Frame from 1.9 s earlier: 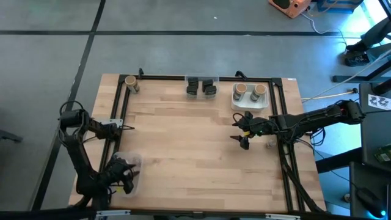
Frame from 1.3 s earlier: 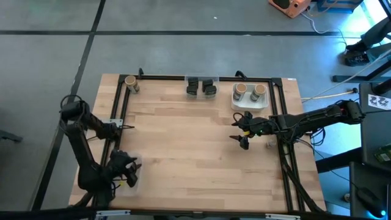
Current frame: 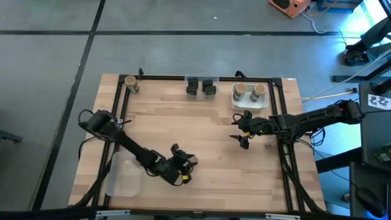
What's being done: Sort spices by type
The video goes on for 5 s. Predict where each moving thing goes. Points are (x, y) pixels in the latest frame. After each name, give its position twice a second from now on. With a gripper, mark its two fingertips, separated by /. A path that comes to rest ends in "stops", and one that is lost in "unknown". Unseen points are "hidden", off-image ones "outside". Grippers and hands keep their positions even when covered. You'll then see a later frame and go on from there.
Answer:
small spice jar: (192, 161) (201, 164) (201, 168) (201, 169) hidden hidden hidden hidden hidden hidden hidden
robot's left gripper: (195, 157)/(197, 162) (204, 161)/(206, 166) (203, 163)/(205, 169) (203, 164)/(204, 175) (204, 163)/(205, 173) (204, 164)/(205, 172) (203, 166)/(203, 173) (174, 169)/(175, 177) (144, 170)/(147, 176) (136, 164)/(139, 170) (138, 165)/(141, 171)

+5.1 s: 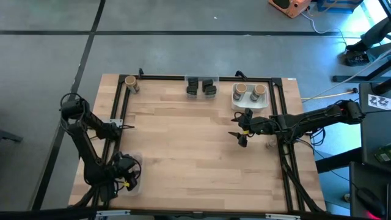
tall spice jar with wooden lid: (132, 84) (132, 84) (132, 84) (132, 84) hidden (132, 84) (132, 84) (137, 85) (143, 87) (159, 95) (160, 97)
robot's left gripper: (138, 166)/(141, 171) (135, 166)/(140, 173) (144, 153)/(148, 160) (157, 111)/(165, 117) (146, 75)/(158, 82) (131, 71)/(143, 77) (128, 76)/(138, 81) (129, 79)/(137, 85) (141, 83)/(149, 90) (156, 89)/(164, 97) (154, 86)/(161, 94)
robot's right gripper: (228, 132)/(231, 121) (228, 133)/(231, 122) (229, 133)/(231, 122) (227, 133)/(229, 120) (227, 129)/(229, 116) (227, 125)/(229, 113) stops

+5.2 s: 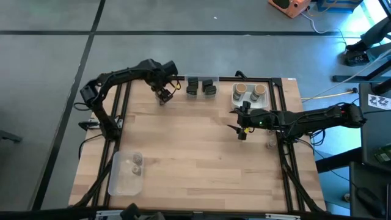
tall spice jar with wooden lid: (160, 97) (160, 97) (160, 99) (160, 99) (159, 100) (159, 100) (158, 100) (159, 100) hidden (194, 103) (205, 102)
robot's left gripper: (156, 88)/(163, 96) (156, 87)/(162, 95) (156, 89)/(163, 96) (157, 87)/(164, 95) (157, 90)/(163, 98) (156, 89)/(163, 97) (154, 92)/(161, 100) (156, 93)/(162, 100) (166, 93)/(171, 101) (185, 94)/(189, 103) (197, 94)/(201, 103)
robot's right gripper: (228, 124)/(230, 112) (227, 124)/(230, 112) (227, 124)/(229, 112) (227, 124)/(229, 112) (228, 124)/(230, 112) (227, 125)/(229, 113) (227, 126)/(229, 114) (227, 126)/(229, 114) (228, 126)/(230, 114) (237, 116)/(241, 104) (242, 106)/(249, 95)

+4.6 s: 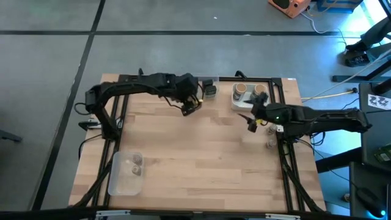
tall spice jar with wooden lid: (194, 103) (207, 101) (217, 101) (216, 112) (213, 118) stops
robot's left gripper: (188, 94)/(192, 104) (199, 93)/(203, 102) (212, 90)/(215, 99) (212, 106)/(214, 115) (211, 111)/(212, 121) (212, 112)/(214, 122) (211, 111)/(213, 122) (205, 112)/(206, 124) (199, 109)/(201, 121) (201, 111)/(203, 122) (203, 113)/(206, 125)
robot's right gripper: (239, 113)/(244, 101) (242, 106)/(249, 95) (243, 107)/(249, 96) (240, 119)/(243, 107) (235, 122)/(239, 111) (235, 122)/(238, 111) (234, 122)/(238, 111) (223, 124)/(225, 112) (218, 122)/(221, 110) (217, 124)/(220, 110) (211, 124)/(216, 110)

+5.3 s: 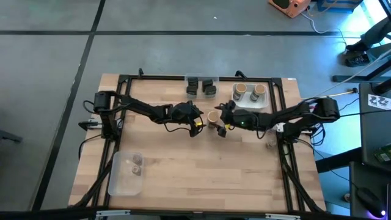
tall spice jar with wooden lid: (213, 119) (213, 119) (218, 116) (233, 106) (245, 97) (244, 96) (240, 97) stops
robot's right gripper: (209, 122)/(215, 108) (207, 124)/(212, 111) (210, 121)/(213, 111) (229, 107)/(235, 97) (242, 98)/(250, 90) (238, 96)/(246, 89) (233, 98)/(241, 91) (232, 99)/(241, 94) (231, 100)/(241, 92) (233, 100)/(243, 91) (248, 125)/(253, 114)

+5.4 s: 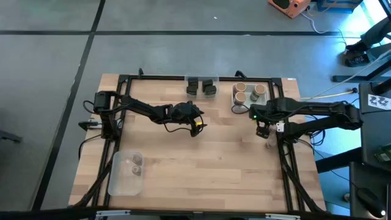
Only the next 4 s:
robot's left gripper: (204, 114)/(207, 125) (205, 114)/(207, 125) (205, 115)/(207, 126) (205, 116)/(208, 127) (205, 116)/(208, 127) (205, 121)/(207, 132) (196, 136)/(198, 148) (189, 151)/(189, 163) (184, 156)/(184, 169)
robot's right gripper: (260, 129)/(264, 116) (266, 131)/(268, 120) (269, 132)/(271, 122) (273, 133)/(274, 123) (275, 132)/(276, 125) (265, 128)/(266, 123) (244, 128)/(245, 123) (231, 137)/(231, 132) (230, 141)/(231, 135)

